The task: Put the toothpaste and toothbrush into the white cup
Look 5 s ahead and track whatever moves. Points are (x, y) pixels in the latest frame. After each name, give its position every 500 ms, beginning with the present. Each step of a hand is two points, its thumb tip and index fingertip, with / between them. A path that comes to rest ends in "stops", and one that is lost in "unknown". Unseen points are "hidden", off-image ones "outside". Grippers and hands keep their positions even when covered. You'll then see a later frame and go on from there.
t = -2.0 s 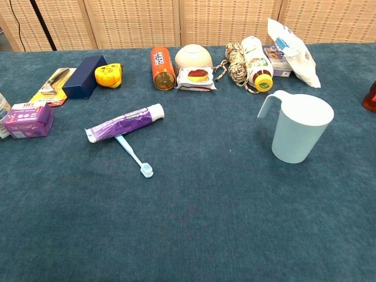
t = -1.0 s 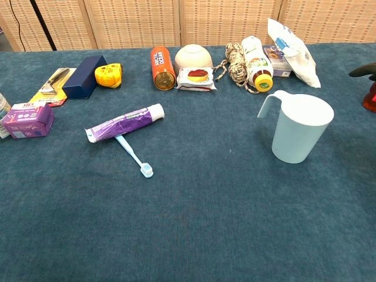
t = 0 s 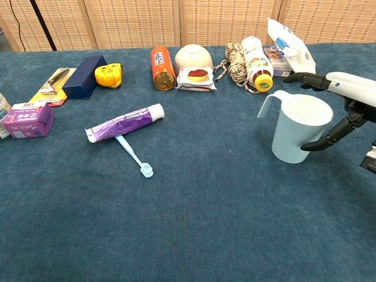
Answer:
white cup with handle: (298, 126) (296, 129) (286, 118) (238, 106) (202, 114) (190, 125) (194, 125) (198, 129) (200, 132) (197, 131) (200, 133)
right robot hand: (301, 147)/(284, 80) (287, 145)/(271, 90) (274, 134)/(256, 85) (227, 124)/(207, 76) (190, 133)/(172, 85) (178, 145)/(160, 96) (183, 144)/(164, 96) (188, 147)/(169, 100) (193, 143)/(167, 80) (245, 118)/(216, 55) (375, 119)/(345, 49)

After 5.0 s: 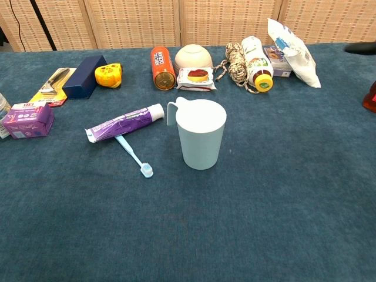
purple toothpaste tube: (125, 123) (125, 123) (125, 123) (125, 123) (125, 123) (126, 121) (126, 117) (126, 117) (124, 117) (120, 106) (117, 74)
left robot hand: outside outside outside (71, 131)/(98, 65) (108, 138)/(129, 78) (116, 134)/(133, 81) (116, 131)/(137, 84) (127, 134)/(152, 91) (134, 132)/(151, 109) (129, 114)/(138, 96) (120, 75)/(127, 56)

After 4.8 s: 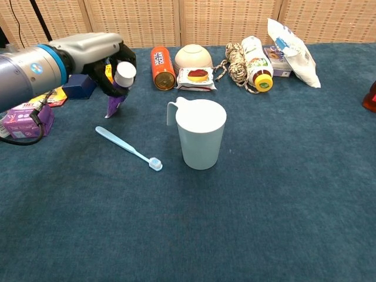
purple toothpaste tube: (120, 88) (112, 52) (135, 34) (169, 48) (183, 74) (186, 100) (191, 108) (190, 109) stops
left robot hand: (125, 93)/(133, 73) (112, 48)/(117, 31) (130, 16)/(133, 5) (169, 36)/(174, 21) (187, 70)/(192, 53) (189, 99)/(194, 84) (188, 104)/(204, 83) (160, 90)/(184, 39) (108, 113)/(136, 70) (92, 140)/(117, 116) (109, 149)/(128, 132)

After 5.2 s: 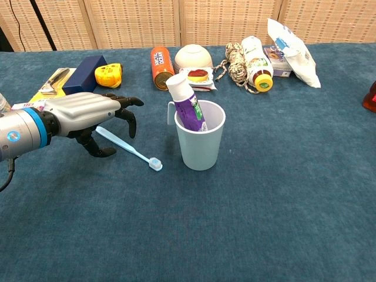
light blue toothbrush: (129, 148) (129, 148) (129, 148) (130, 149) (122, 133) (113, 87) (116, 36) (146, 28) (189, 37) (222, 58) (227, 89)
left robot hand: (116, 151)/(132, 137) (122, 153)/(135, 143) (127, 151)/(134, 146) (128, 152)/(133, 147) (119, 136)/(125, 131) (110, 93)/(116, 87) (115, 45)/(121, 37) (146, 31)/(152, 22) (189, 48)/(196, 39) (220, 75)/(225, 66) (222, 76)/(241, 63)

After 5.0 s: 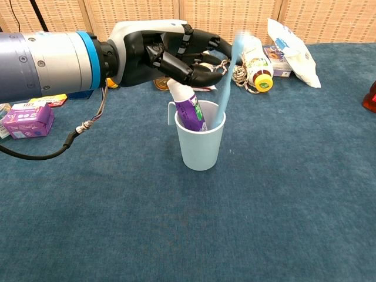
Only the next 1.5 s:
light blue toothbrush: (227, 89) (210, 102) stops
left robot hand: (222, 76)/(241, 63) (224, 62)/(246, 44) (182, 12)/(203, 0) outside

